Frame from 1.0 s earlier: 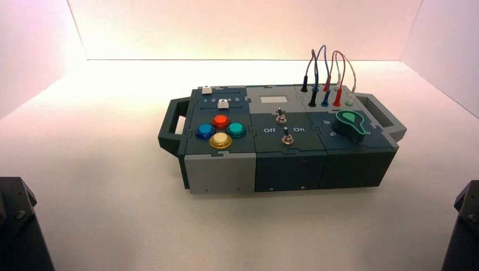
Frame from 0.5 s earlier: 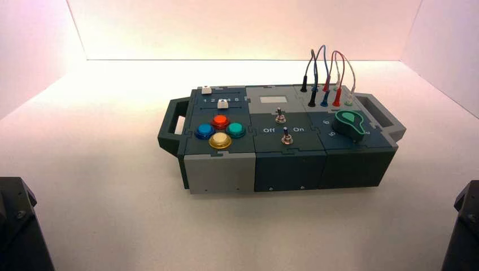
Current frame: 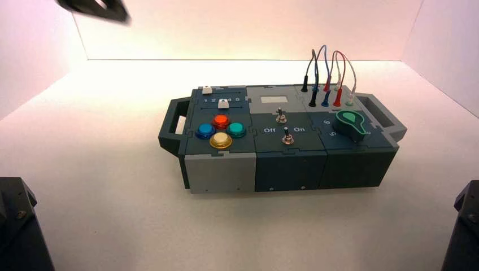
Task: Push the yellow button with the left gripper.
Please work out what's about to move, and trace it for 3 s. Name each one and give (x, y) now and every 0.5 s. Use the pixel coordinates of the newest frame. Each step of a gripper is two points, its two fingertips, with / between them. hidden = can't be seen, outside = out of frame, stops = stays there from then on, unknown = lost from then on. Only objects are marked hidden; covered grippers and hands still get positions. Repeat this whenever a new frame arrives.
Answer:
robot's left gripper: (121, 16)/(121, 16) (177, 58)/(177, 58) (202, 101)/(203, 101) (215, 107)/(215, 107) (219, 121)/(219, 121) (222, 134)/(222, 135) (209, 108)/(209, 108)

